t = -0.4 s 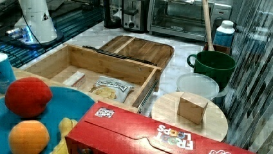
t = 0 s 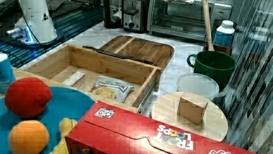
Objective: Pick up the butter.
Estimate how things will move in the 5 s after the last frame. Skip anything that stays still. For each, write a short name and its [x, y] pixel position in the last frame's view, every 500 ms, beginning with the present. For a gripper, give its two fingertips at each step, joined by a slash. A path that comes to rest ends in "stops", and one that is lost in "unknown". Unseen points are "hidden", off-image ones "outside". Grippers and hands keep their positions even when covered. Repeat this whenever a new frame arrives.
black robot gripper: outside outside outside [80, 18]/[107, 23] [79, 24]/[105, 29] [75, 32]/[102, 37] [63, 44]/[93, 49] [54, 56]/[85, 61] [54, 69]/[82, 75] [52, 77]/[79, 82] [52, 79]/[76, 85]

